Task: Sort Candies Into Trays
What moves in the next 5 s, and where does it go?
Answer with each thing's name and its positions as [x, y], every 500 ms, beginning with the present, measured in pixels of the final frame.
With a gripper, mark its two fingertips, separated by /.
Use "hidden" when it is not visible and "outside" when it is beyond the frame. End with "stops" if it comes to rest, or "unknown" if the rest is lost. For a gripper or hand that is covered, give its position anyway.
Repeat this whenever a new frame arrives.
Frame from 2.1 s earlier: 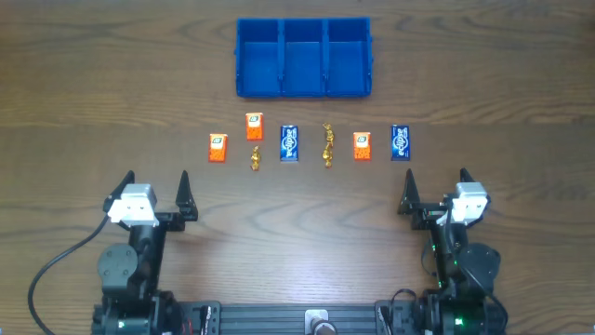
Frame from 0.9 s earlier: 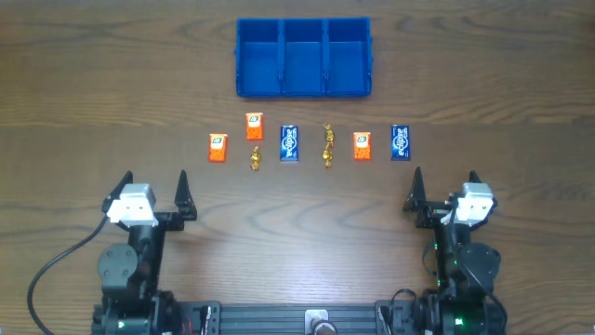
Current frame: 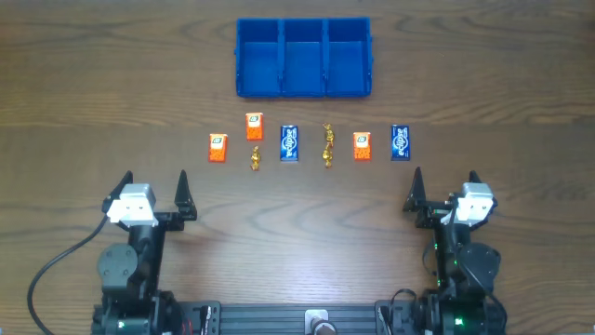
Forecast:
robot's left gripper: [133, 172]/[183, 172] [132, 172]/[182, 172] [132, 173]/[183, 172] [124, 154]/[180, 156] [176, 132]/[221, 133] [198, 148]/[236, 148] [201, 150]/[236, 150] [204, 152]/[234, 151] [212, 151]/[226, 151] [212, 151]/[226, 150] [229, 40]/[246, 40]

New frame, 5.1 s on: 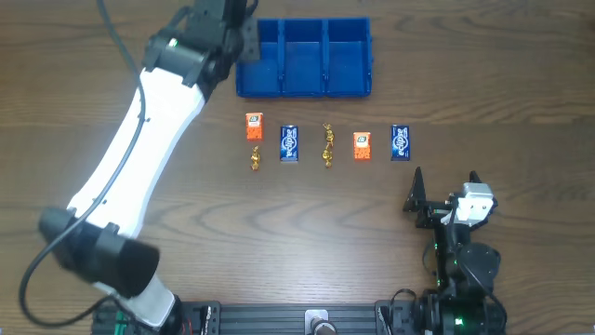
robot's left gripper: [229, 25]/[247, 24] [249, 45]/[264, 45] [250, 45]/[264, 46] [237, 47]/[279, 47] [243, 72]/[289, 74] [243, 112]/[283, 110] [241, 131]/[276, 127] [242, 128]/[274, 126] [250, 127]/[266, 126] [252, 127]/[264, 126] [254, 63]/[269, 63]

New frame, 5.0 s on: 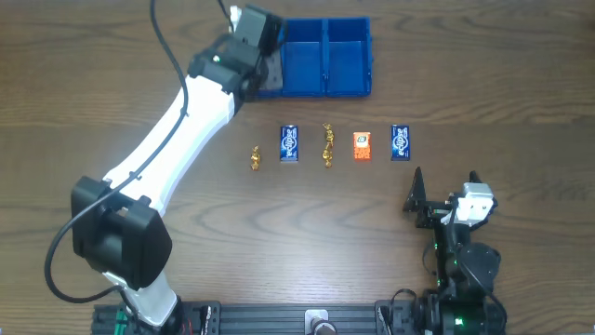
robot's left gripper: [254, 63]/[269, 63] [240, 48]/[254, 47] [246, 46]/[260, 46] [244, 47]/[267, 46] [241, 50]/[283, 50] [320, 98]/[363, 104] [350, 138]/[391, 140] [346, 146]/[382, 146] [345, 144]/[377, 143] [353, 144]/[370, 144] [355, 145]/[369, 146]

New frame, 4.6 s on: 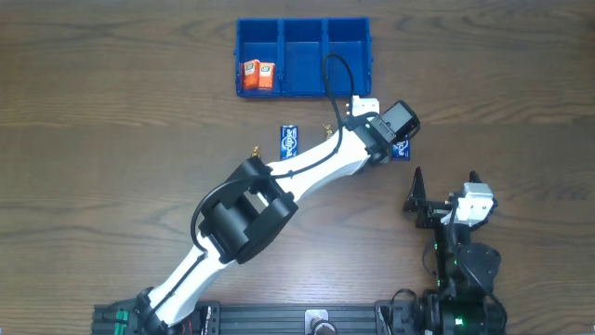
robot's left gripper: [354, 144]/[370, 145] [354, 145]/[367, 146] [343, 84]/[358, 85] [245, 20]/[262, 18] [252, 40]/[267, 39] [255, 47]/[269, 46] [250, 52]/[277, 51] [244, 49]/[286, 48] [202, 10]/[260, 5] [98, 117]/[158, 109] [123, 166]/[176, 168]

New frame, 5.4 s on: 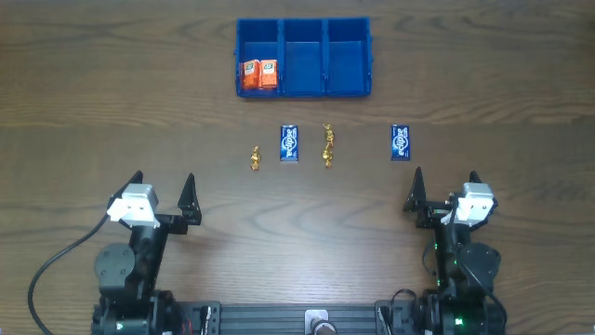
robot's right gripper: [420, 168]/[470, 171] [420, 168]/[470, 171] [420, 168]/[470, 171] [420, 168]/[470, 171] [419, 168]/[470, 171] [417, 167]/[466, 171] [412, 125]/[462, 132] [381, 137]/[425, 139] [383, 140]/[425, 141] [384, 146]/[425, 147] [389, 147]/[418, 146]

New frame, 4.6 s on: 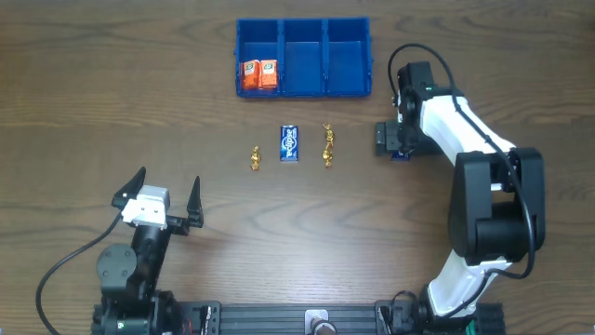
robot's right gripper: [386, 147]/[423, 147] [390, 147]/[416, 147] [395, 146]/[410, 146] [395, 146]/[410, 146] [338, 87]/[358, 84] [283, 55]/[303, 54] [305, 51]/[323, 52] [295, 57]/[311, 58] [296, 60]/[312, 60] [283, 58]/[326, 59] [290, 77]/[333, 76]

